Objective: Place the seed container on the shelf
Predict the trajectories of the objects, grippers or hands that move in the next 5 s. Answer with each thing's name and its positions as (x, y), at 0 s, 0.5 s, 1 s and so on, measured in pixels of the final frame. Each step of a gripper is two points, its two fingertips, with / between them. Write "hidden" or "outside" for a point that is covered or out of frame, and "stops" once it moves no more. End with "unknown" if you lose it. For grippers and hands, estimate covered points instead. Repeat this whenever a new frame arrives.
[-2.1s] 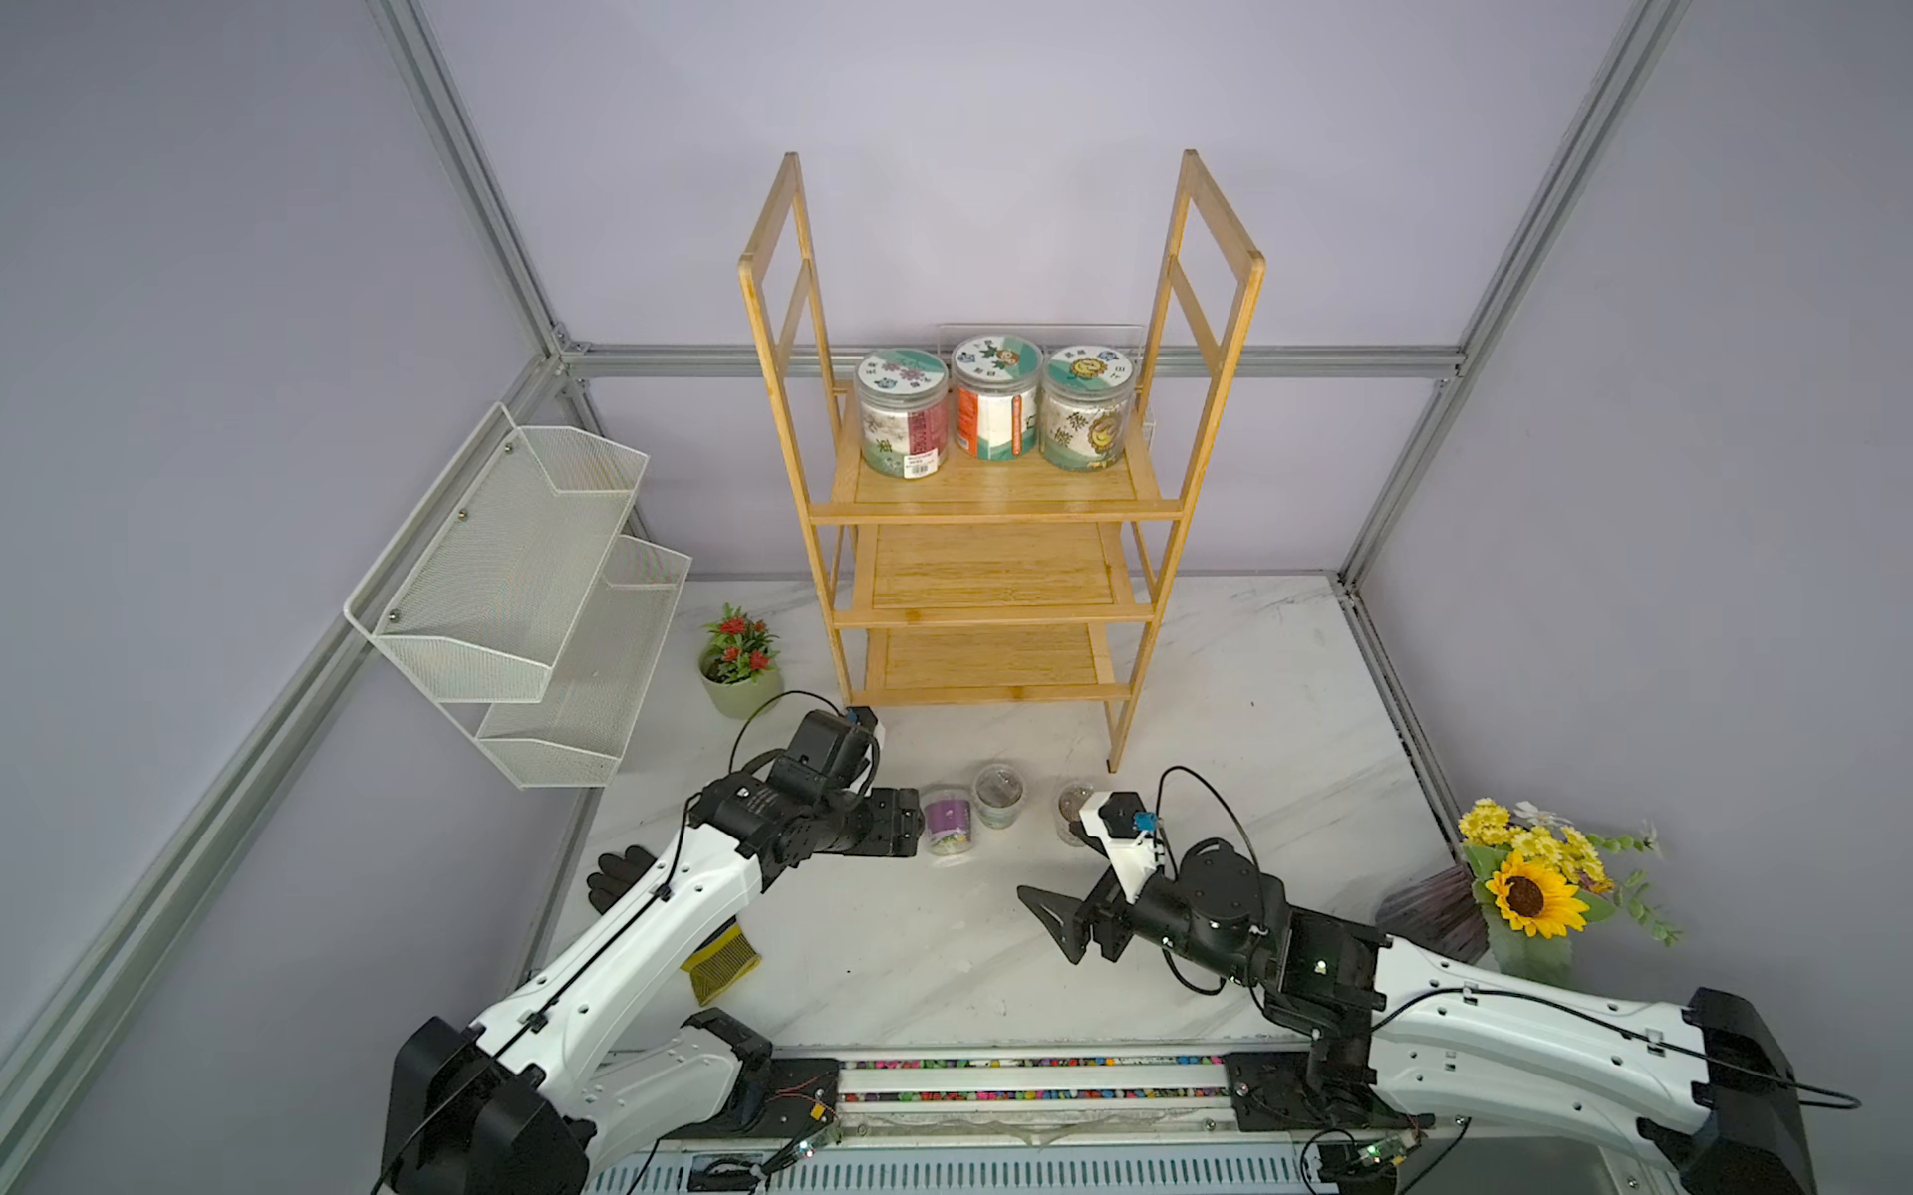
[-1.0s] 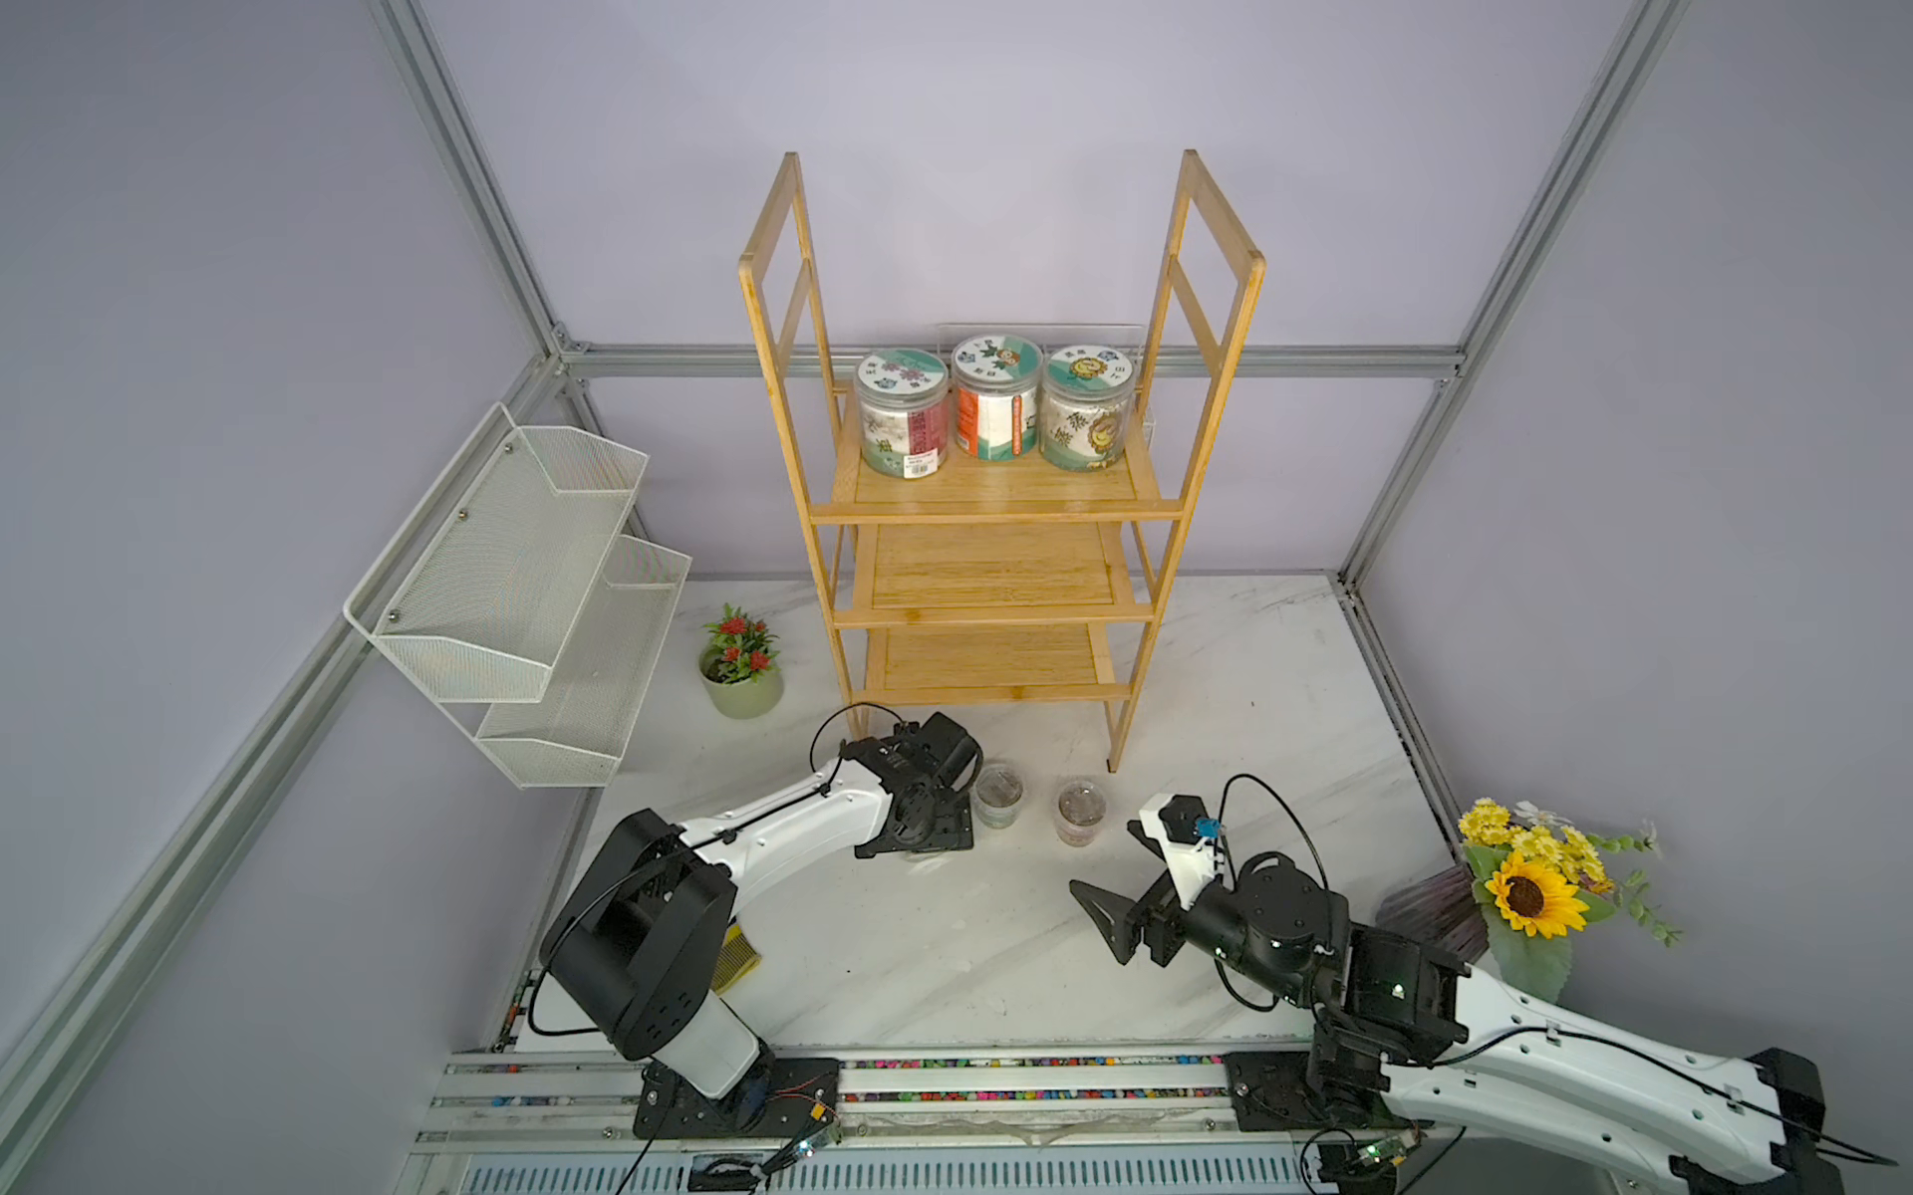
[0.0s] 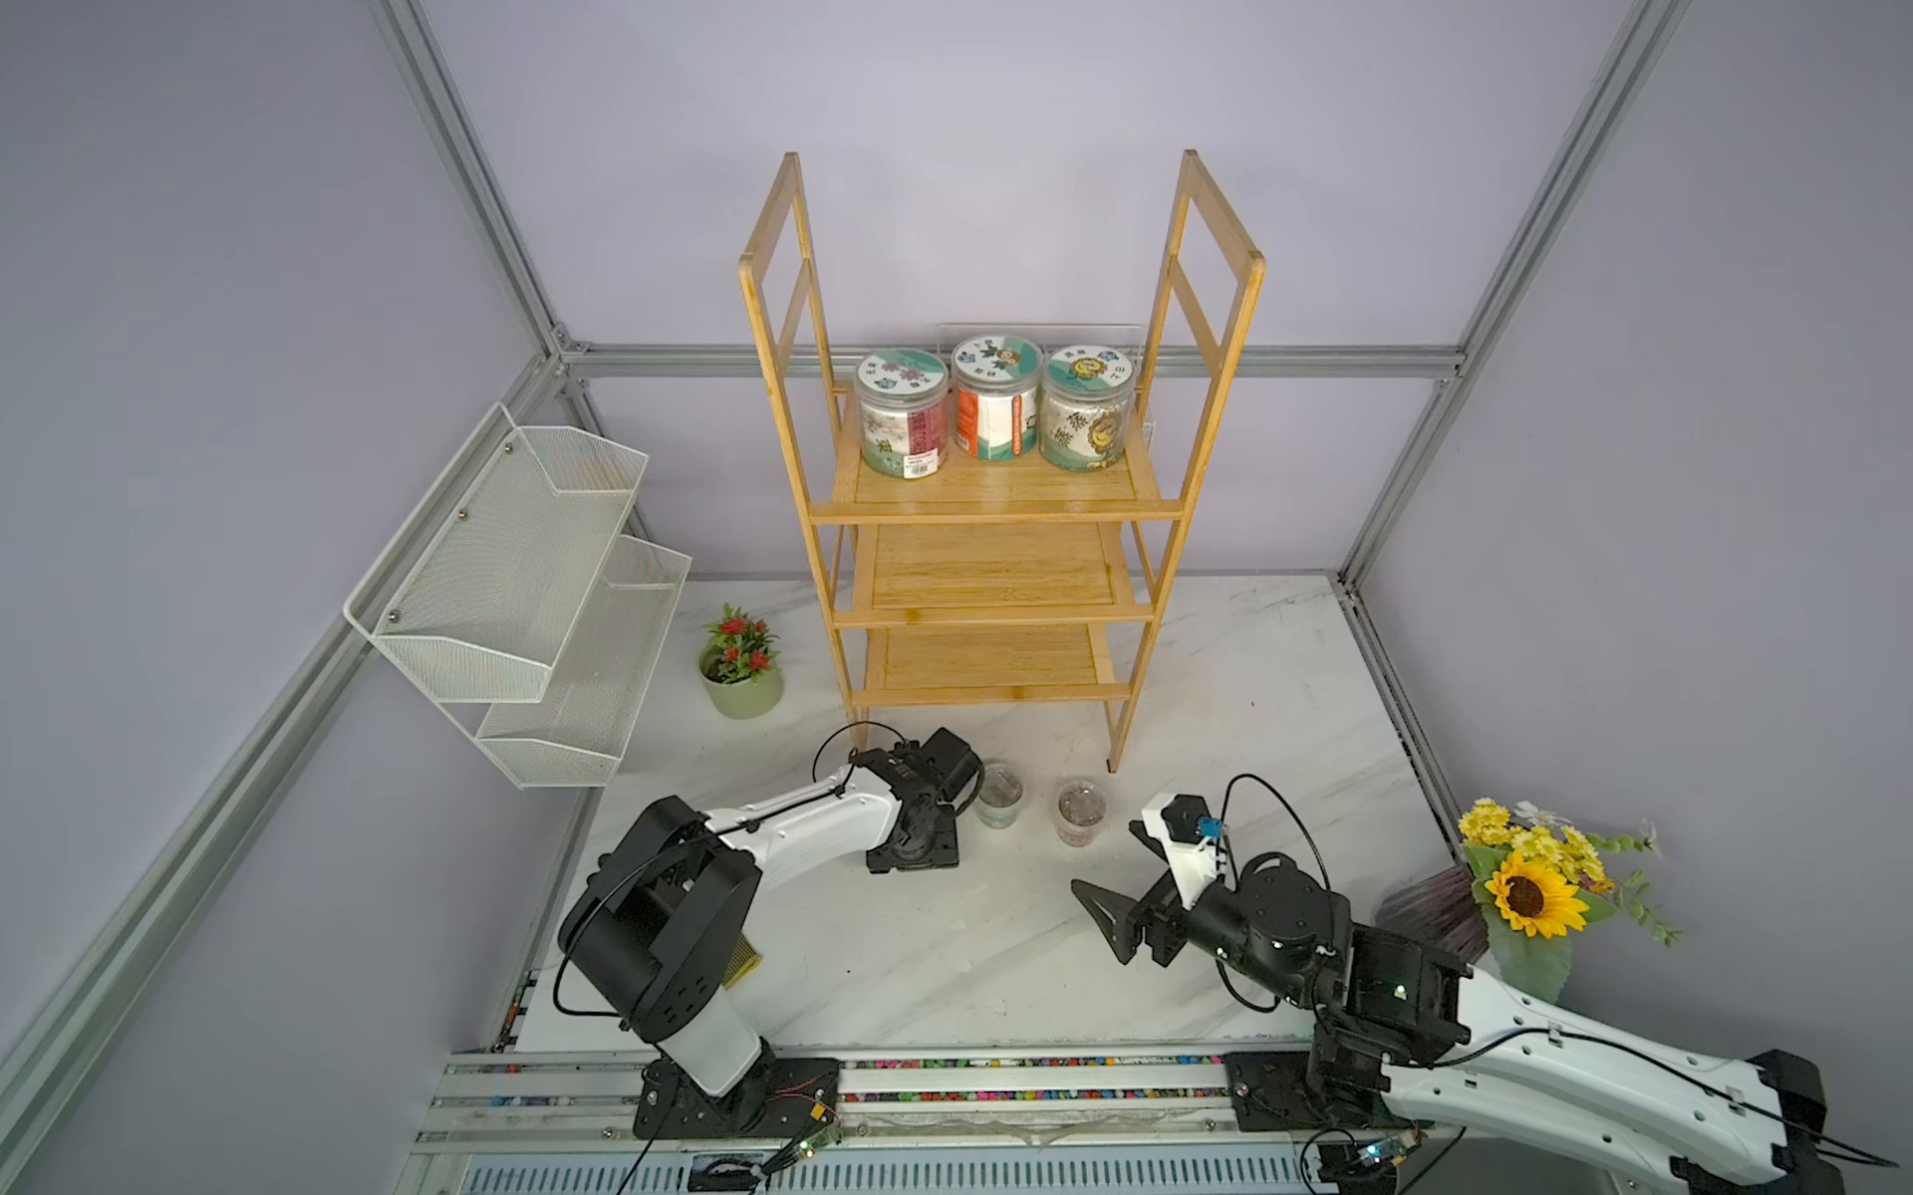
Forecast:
small clear seed container with purple label: hidden hidden (912, 801) (929, 813) (944, 842) (950, 860) stops
left gripper: (953, 860)/(936, 798) (951, 863)/(927, 801) (938, 829)/(892, 791) (944, 853)/(895, 806) (956, 894)/(910, 832) (964, 914)/(917, 848) (968, 916)/(920, 850) (971, 914)/(924, 848) stops
right gripper: (1070, 881)/(1127, 822) (1070, 881)/(1127, 822) (1063, 894)/(1115, 829) (1040, 926)/(1068, 835) (1031, 916)/(1039, 815) (1009, 895)/(1006, 798) (990, 890)/(979, 795) (980, 890)/(962, 795) (976, 893)/(954, 801) (966, 891)/(943, 803) (960, 887)/(943, 809)

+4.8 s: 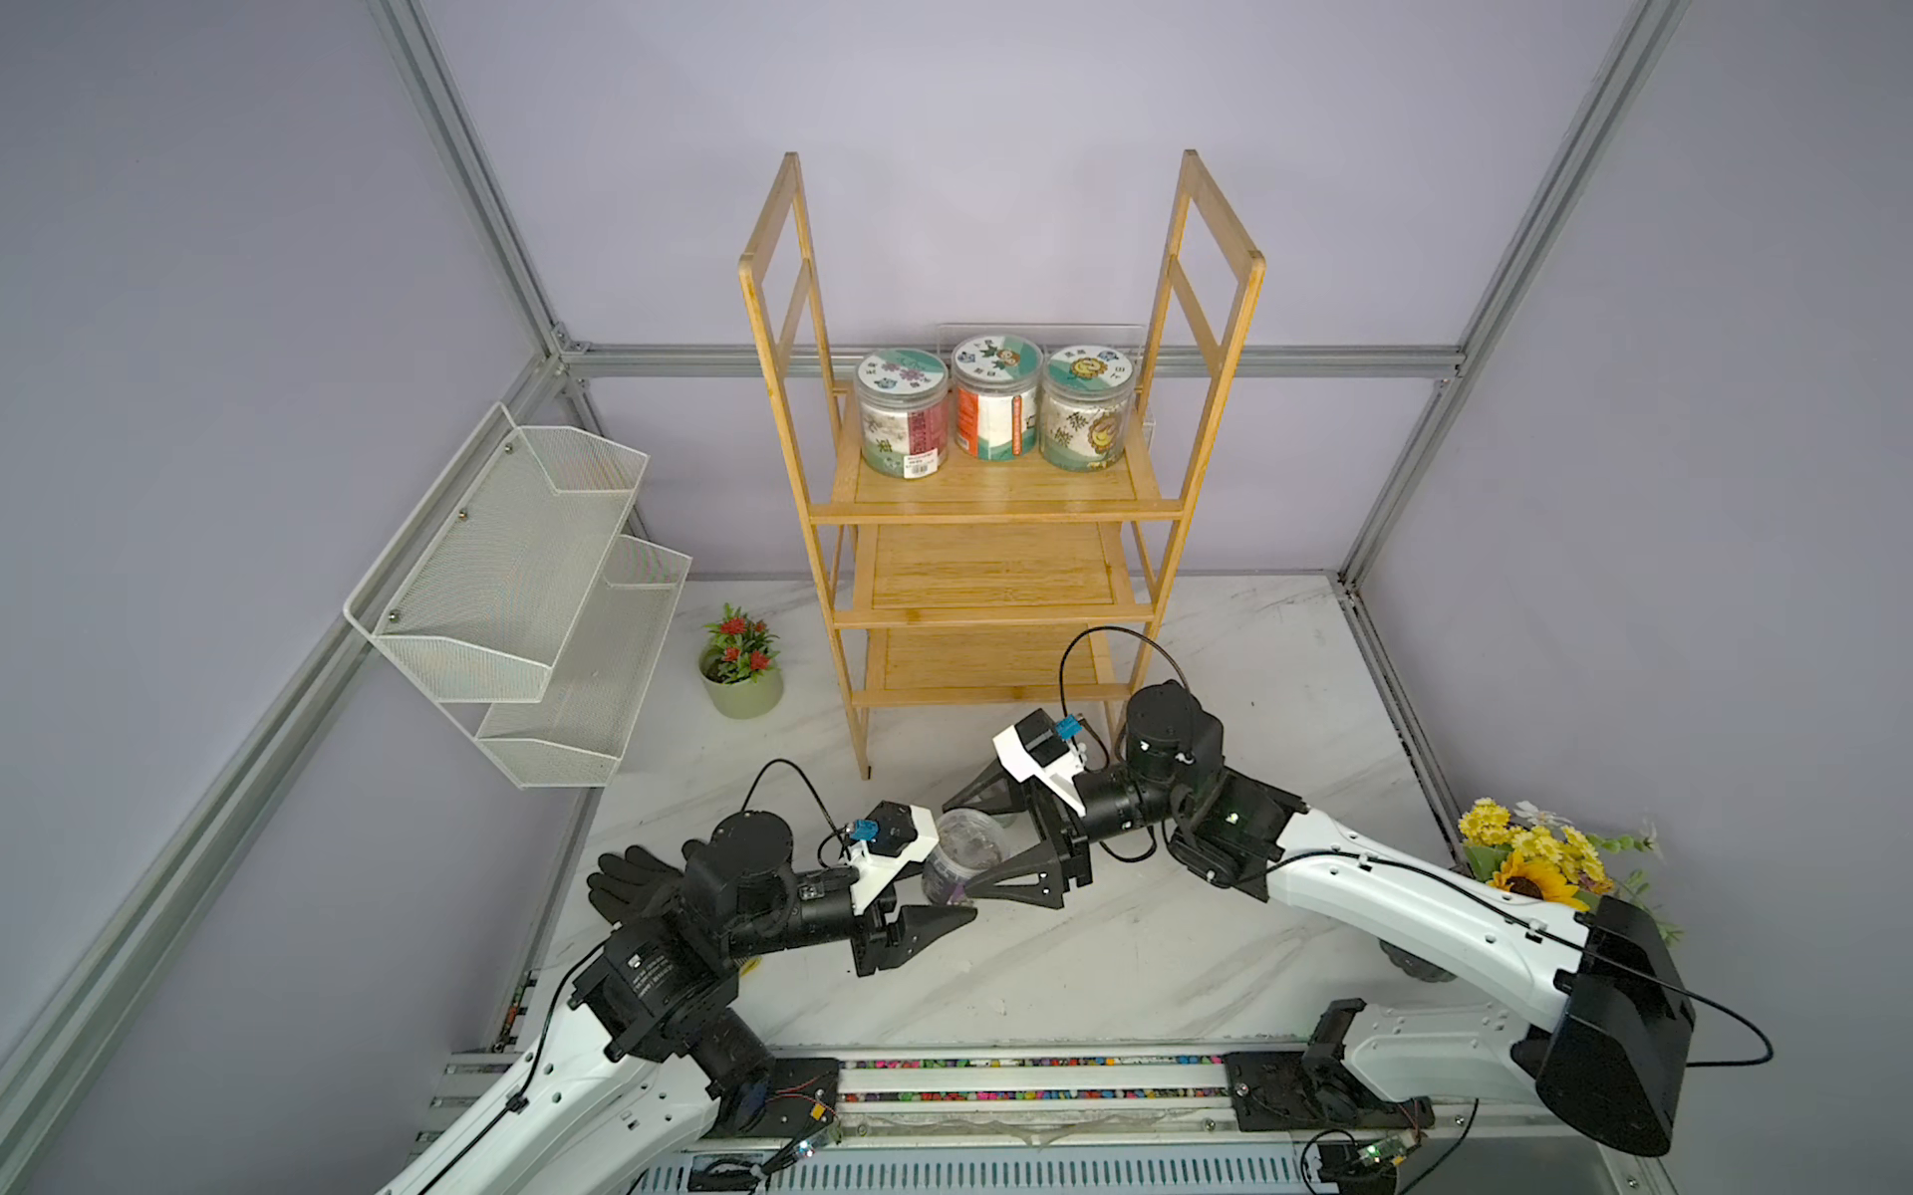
small clear seed container with purple label: (962, 857) (962, 855) (962, 854) (960, 847) (986, 748) (1014, 642) (1020, 600) (1041, 586) (1062, 571) (1066, 559) (1064, 554)
left gripper: (977, 911)/(933, 842) (980, 909)/(933, 840) (983, 915)/(930, 825) (976, 915)/(925, 817) (936, 868)/(861, 793) (893, 819)/(792, 772) (879, 810)/(768, 777) stops
right gripper: (962, 887)/(942, 807) (957, 887)/(944, 812) (956, 887)/(945, 813) (956, 880)/(942, 808) (964, 769)/(992, 718) (973, 649)/(1044, 623) (982, 600)/(1053, 588) (1005, 581)/(1074, 572) (1028, 563)/(1095, 556) (1035, 548)/(1099, 542) (1034, 540)/(1097, 534)

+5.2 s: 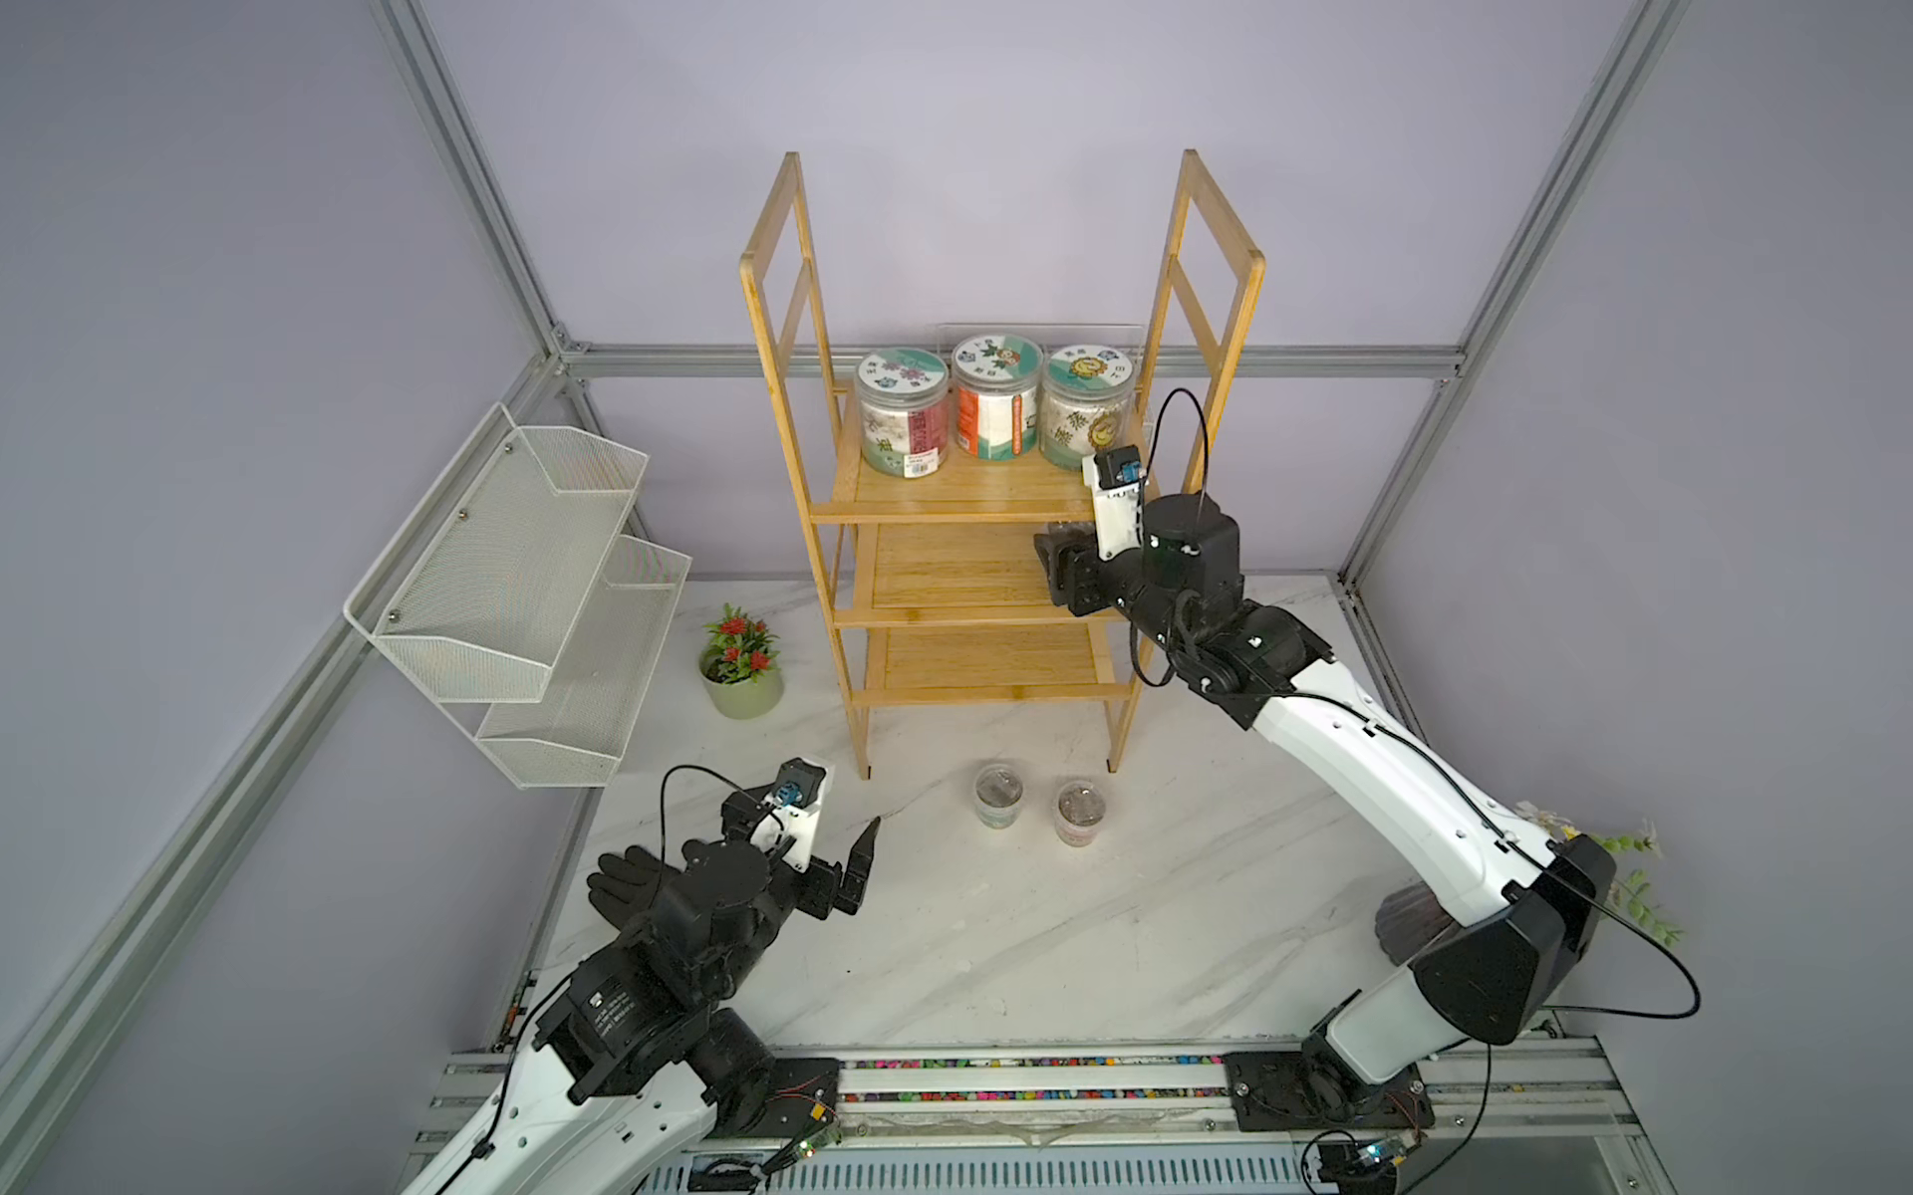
right gripper: (1034, 538)/(1097, 532) (1031, 535)/(1097, 529) (1038, 547)/(1104, 541) (1036, 545)/(1102, 539) (1032, 544)/(1097, 538) (1034, 555)/(1103, 549) (1034, 553)/(1103, 547) (1034, 553)/(1100, 547) (1031, 553)/(1103, 547) (1032, 570)/(1118, 559) (1037, 589)/(1130, 577)

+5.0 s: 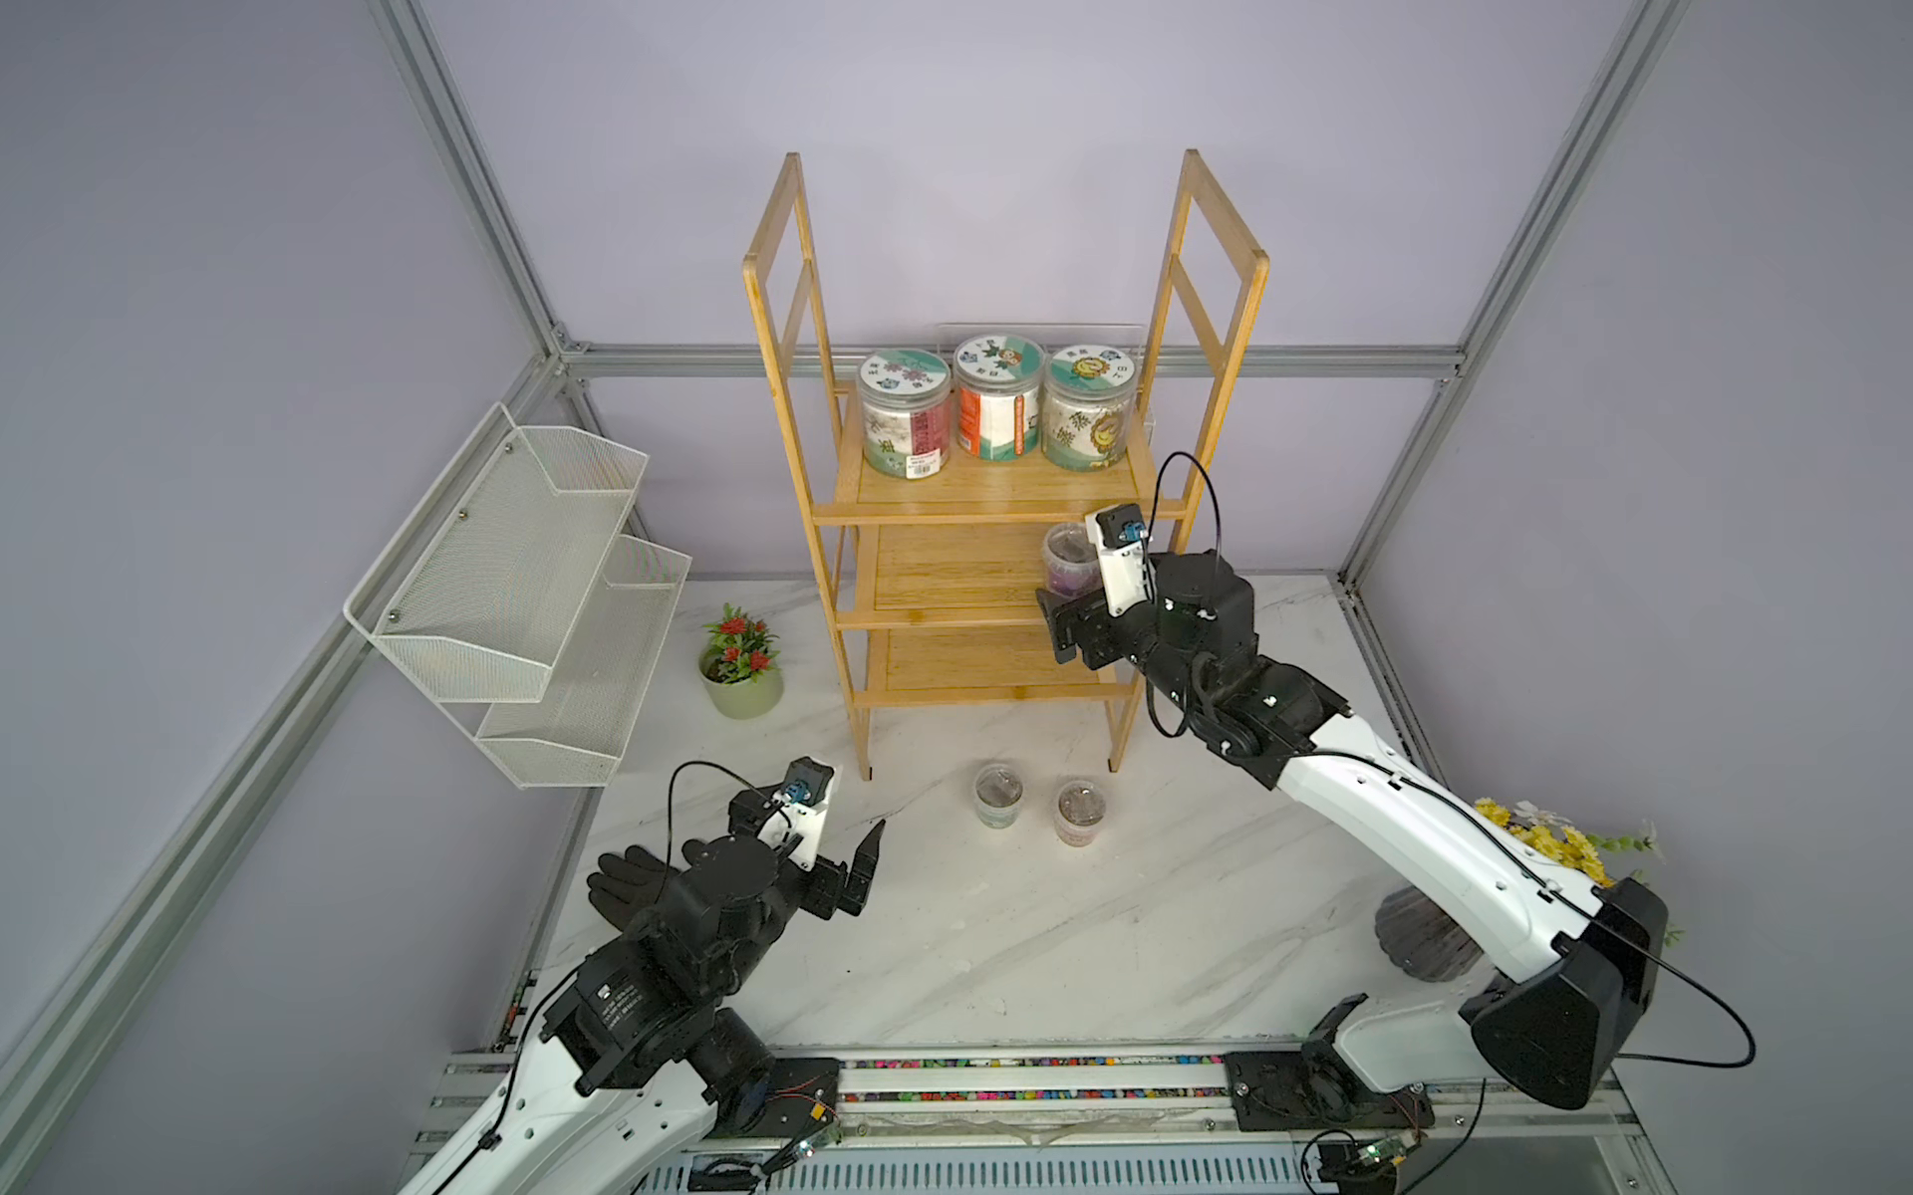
left gripper: (885, 819)/(774, 780) (885, 819)/(774, 780) (882, 819)/(774, 780) (882, 819)/(774, 780) (882, 819)/(774, 780) (882, 819)/(774, 780) (882, 819)/(774, 780) (884, 821)/(776, 782) (902, 826)/(806, 789) (988, 832)/(912, 790) (1096, 854)/(1040, 808)
right gripper: (1037, 589)/(1130, 577) (1061, 586)/(1157, 577) (1061, 648)/(1157, 630) (1059, 623)/(1152, 610) (1065, 597)/(1146, 590) (1066, 584)/(1141, 578) (1064, 574)/(1136, 568) (1078, 583)/(1171, 579) (1113, 678)/(1198, 670) (1151, 764)/(1221, 761) (1206, 796)/(1266, 809)

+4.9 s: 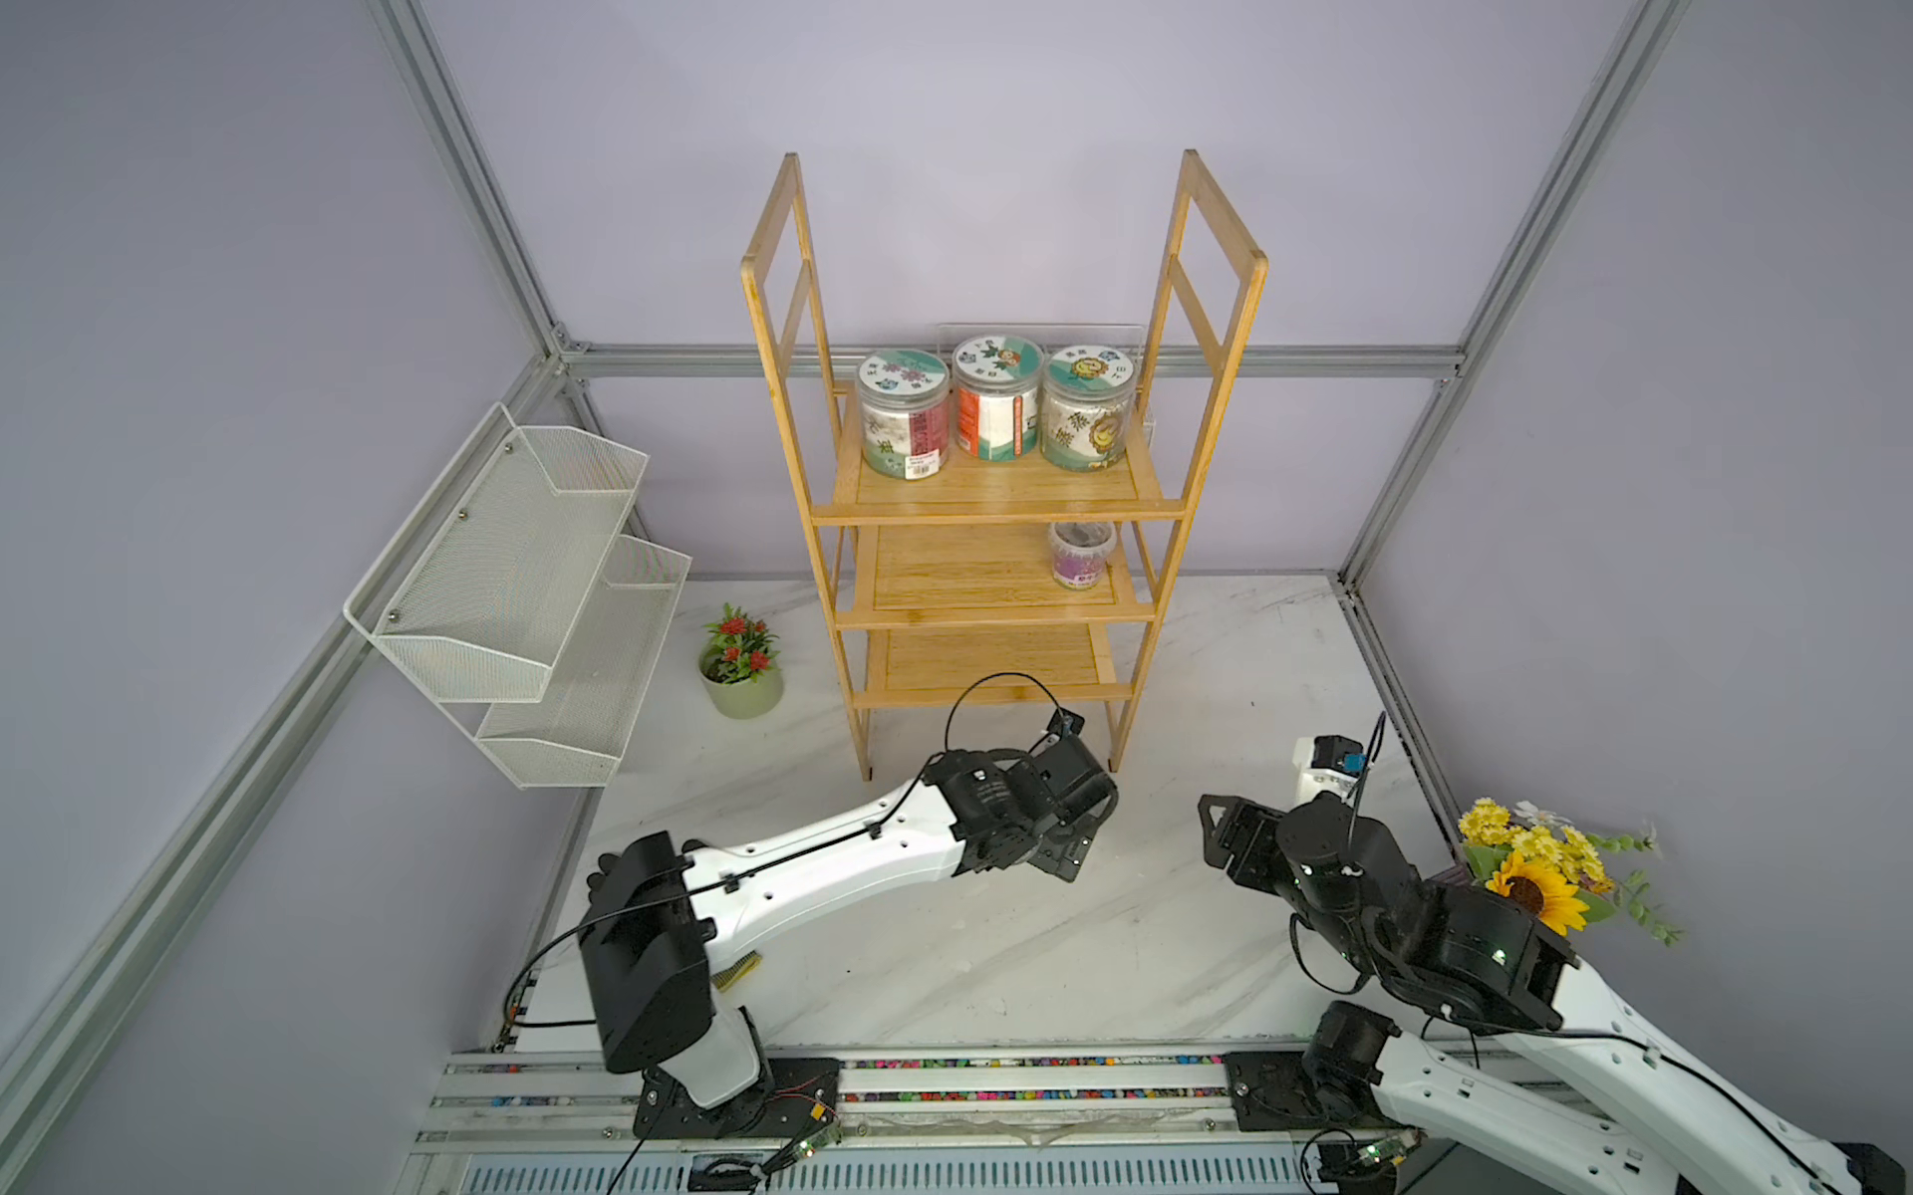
left gripper: (1088, 851)/(1031, 807) (1130, 863)/(1073, 812) (1138, 887)/(1087, 831) (1135, 865)/(1082, 810) (1131, 851)/(1076, 796) (1125, 848)/(1076, 793) (1119, 848)/(1079, 795) (1126, 822)/(1079, 775) (1109, 790)/(1052, 751) (1053, 795)/(997, 756) (1046, 804)/(991, 764)
right gripper: (1202, 795)/(1261, 807) (1224, 803)/(1284, 818) (1223, 806)/(1282, 819) (1225, 805)/(1282, 819) (1225, 804)/(1282, 819) (1225, 804)/(1282, 819) (1227, 802)/(1284, 817) (1227, 801)/(1289, 808) (1191, 812)/(1256, 794) (1106, 838)/(1163, 784) (1061, 850)/(1112, 778)

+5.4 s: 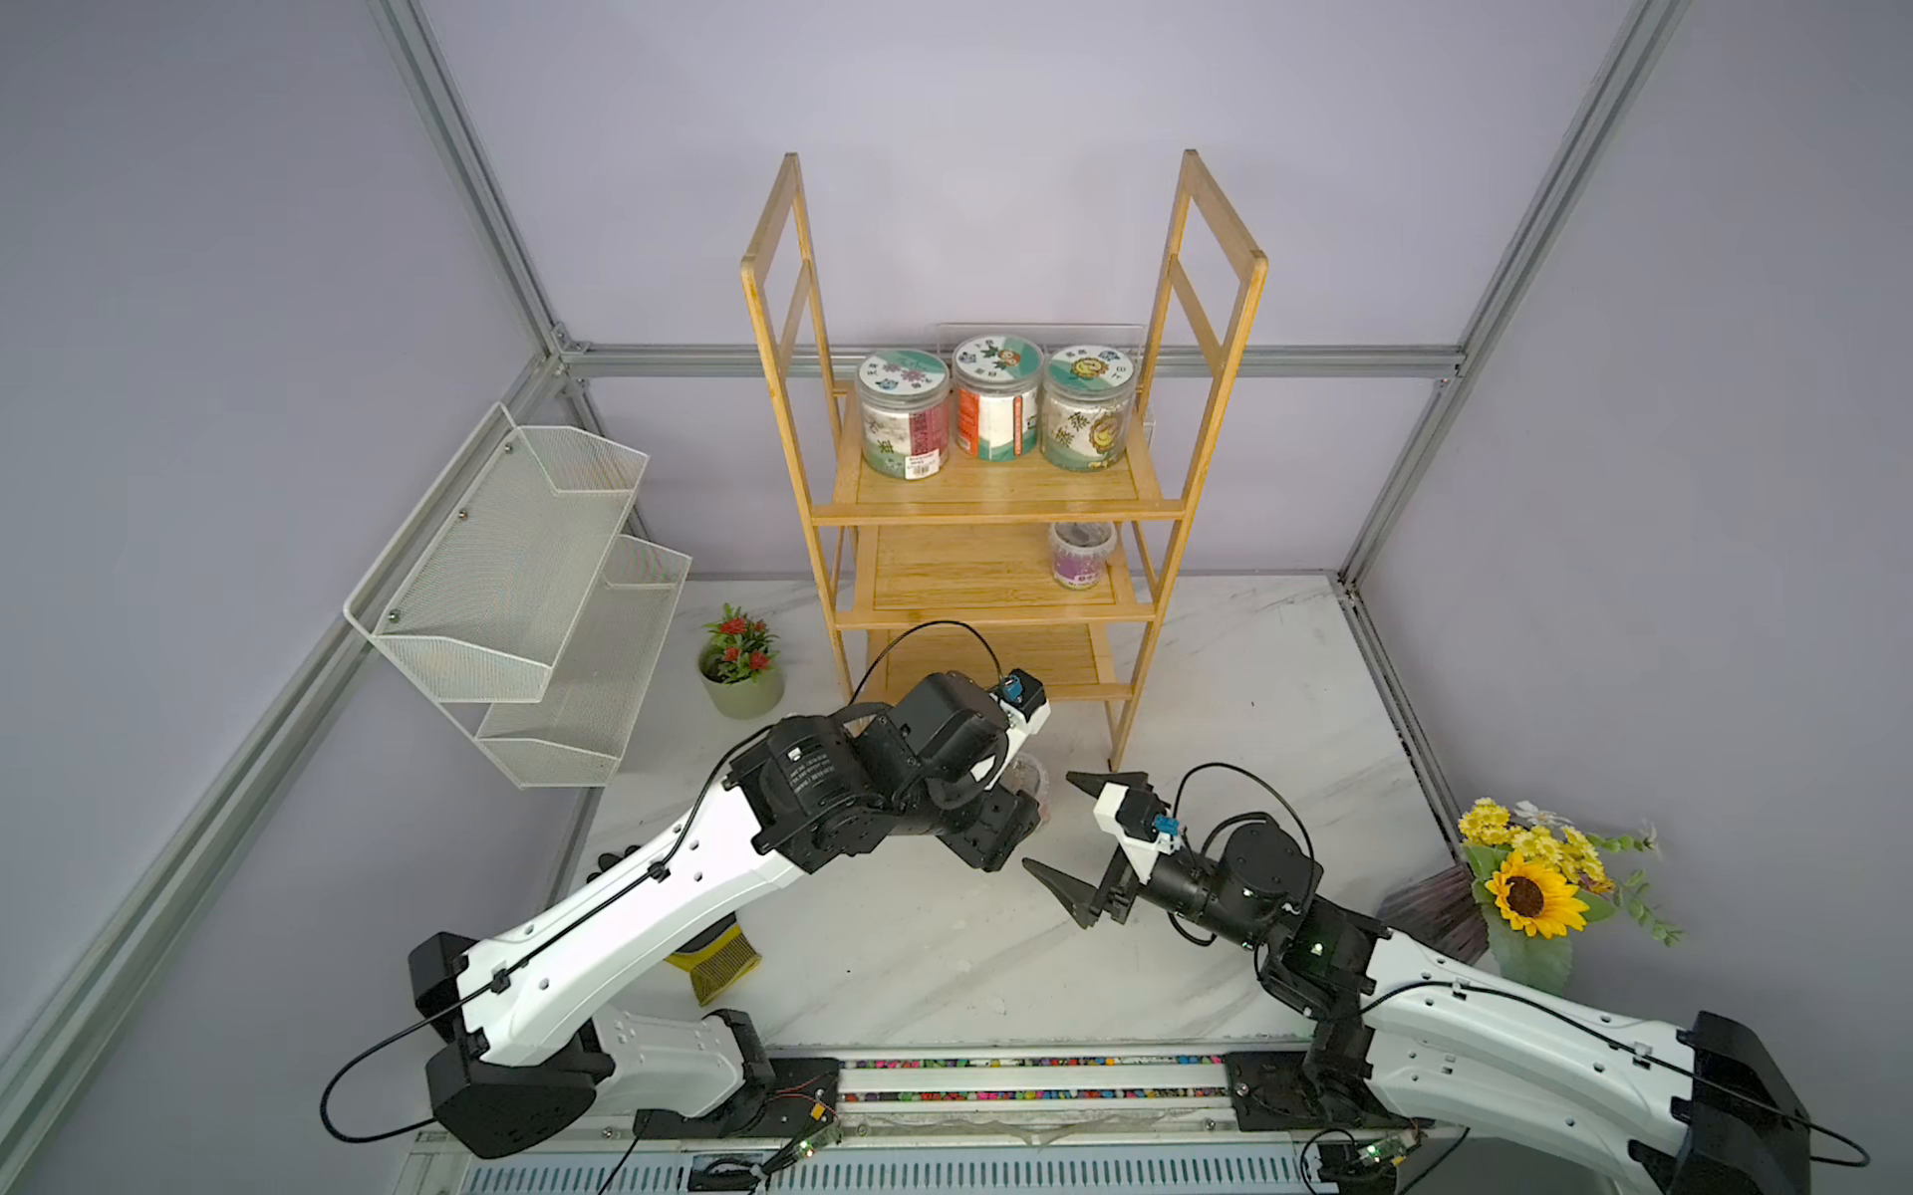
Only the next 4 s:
small clear seed container with red label: (1013, 795) (1022, 799) (1026, 801) (1029, 802) (1032, 804) (1033, 835) (995, 884) (971, 875) (968, 872)
left gripper: (1040, 813)/(986, 771) (1049, 815)/(995, 775) (1052, 819)/(1000, 777) (1052, 819)/(1001, 777) (1052, 819)/(1000, 776) (1051, 817)/(992, 767) (1052, 813)/(983, 756) (1025, 845)/(948, 810) (1019, 878)/(945, 839)
right gripper: (1022, 860)/(1067, 774) (1015, 853)/(1052, 764) (1013, 849)/(1041, 762) (1013, 847)/(1038, 761) (1013, 848)/(1041, 761) (1016, 844)/(1042, 767) (1022, 834)/(1037, 777) (1112, 819)/(1157, 768) (1115, 831)/(1163, 783)

